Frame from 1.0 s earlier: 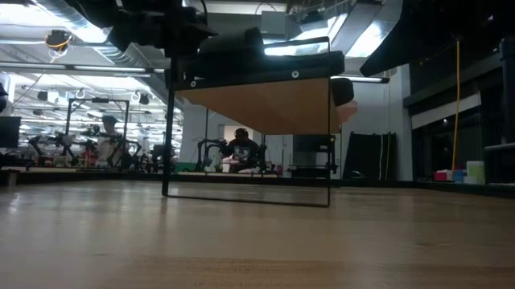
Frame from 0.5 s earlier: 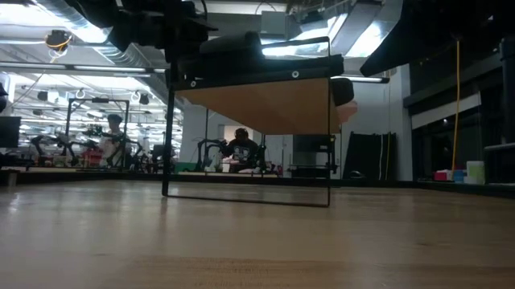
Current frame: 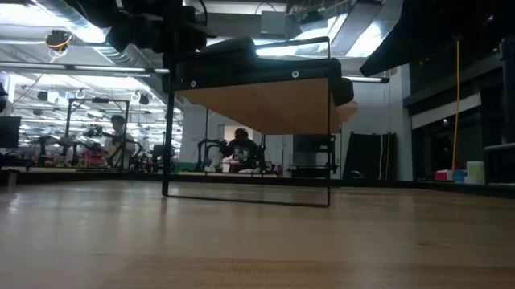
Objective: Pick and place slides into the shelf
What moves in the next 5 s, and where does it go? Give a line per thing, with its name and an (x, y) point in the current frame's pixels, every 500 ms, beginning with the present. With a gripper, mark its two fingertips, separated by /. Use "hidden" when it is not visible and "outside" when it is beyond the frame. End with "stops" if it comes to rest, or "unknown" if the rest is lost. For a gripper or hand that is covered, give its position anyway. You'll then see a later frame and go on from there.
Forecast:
robot's left gripper: (213, 55)/(213, 37) (209, 65)/(210, 48) (207, 73)/(208, 57) (204, 72)/(205, 56) (194, 58)/(194, 43) (178, 7)/outside outside outside outside (146, 26)/(146, 26) (149, 67)/(149, 67)
robot's right gripper: (365, 74)/(365, 74) (366, 75)/(366, 75) (366, 75)/(366, 75) (366, 75)/(366, 75) (366, 75)/(367, 75) (344, 21)/(344, 21) outside outside outside (411, 20)/(410, 21) (416, 53)/(415, 54)

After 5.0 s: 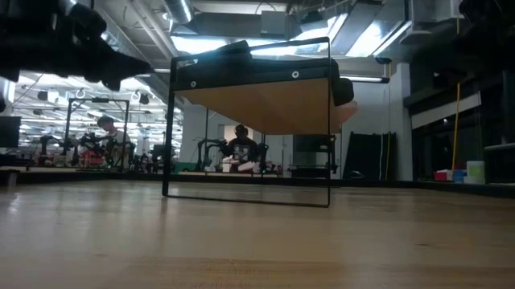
robot's left gripper: (149, 67)/(149, 67) (147, 76)/(147, 76) (142, 68)/(142, 68) (135, 56)/(135, 56) (123, 62)/(123, 62) stops
robot's right gripper: (416, 53)/(415, 54) (420, 53)/(419, 54) (420, 53)/(419, 54) (424, 51)/(423, 51) (425, 50)/(424, 51) (425, 48)/(423, 48) (423, 40)/(422, 41) (434, 36)/(433, 37) (430, 45)/(429, 46) (412, 62)/(411, 62) (410, 71)/(410, 71)

